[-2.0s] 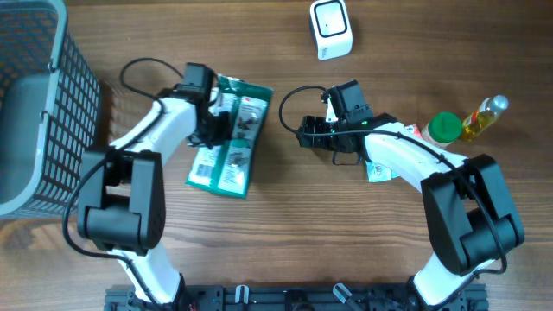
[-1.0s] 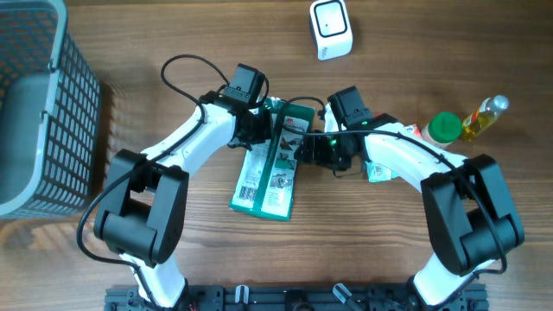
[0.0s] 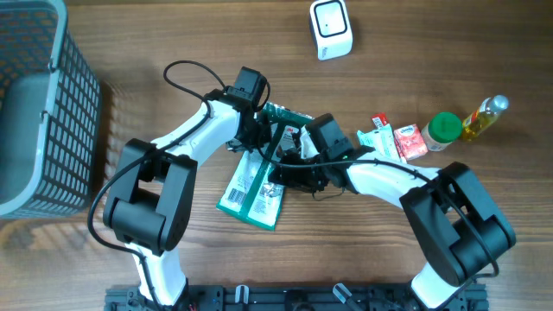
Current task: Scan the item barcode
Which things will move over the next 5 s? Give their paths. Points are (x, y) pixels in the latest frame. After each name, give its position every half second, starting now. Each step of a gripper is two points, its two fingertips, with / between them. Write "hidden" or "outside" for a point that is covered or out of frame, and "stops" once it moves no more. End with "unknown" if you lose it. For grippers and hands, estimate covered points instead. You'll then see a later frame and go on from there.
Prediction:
green and white 3M packet: (265, 166) (275, 162) (277, 162) (276, 161) (274, 159) (273, 158) (276, 140) (279, 64) (297, 10) (295, 7) (294, 19)
robot's left gripper: (259, 144)/(261, 144) (263, 139)/(265, 138) (264, 150)/(265, 149) (264, 149)/(266, 149) (265, 148)/(267, 147) (203, 105)/(217, 101) (154, 112)/(193, 103) stops
robot's right gripper: (270, 179)/(283, 183) (288, 153)/(303, 157) (291, 176)/(306, 181) (276, 177)/(287, 178) (275, 174)/(278, 174) (277, 171)/(277, 171) (280, 166)/(281, 166) (314, 68)/(314, 67) outside (304, 24)/(304, 23) (307, 28)/(307, 28)

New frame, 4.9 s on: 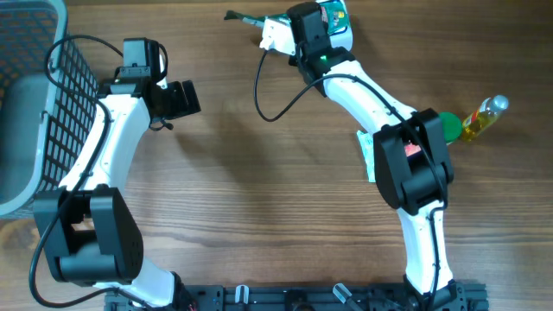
green and white 3M packet: (294, 19) (296, 17) (305, 77) (314, 137) (326, 151) (335, 153) stops
robot's right gripper: (302, 31)/(303, 31) (303, 31)/(303, 30) (328, 124)/(328, 124) (328, 141)/(343, 139) (316, 148)/(317, 148) (333, 123)/(373, 121) (334, 123)/(374, 118) (340, 104)/(385, 99) (420, 119)/(484, 110) (448, 161)/(514, 152) (392, 161)/(438, 156)

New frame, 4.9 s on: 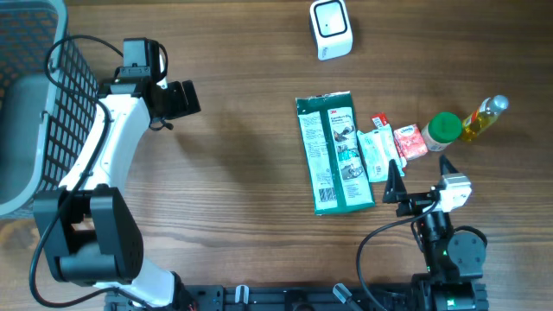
robot's left gripper: (154, 113)/(193, 103) (154, 113)/(193, 103) (154, 94)/(197, 86) (38, 147)/(105, 140) (74, 169)/(132, 165) (108, 151)/(158, 150) (138, 166)/(182, 162) (141, 164)/(187, 164) stops

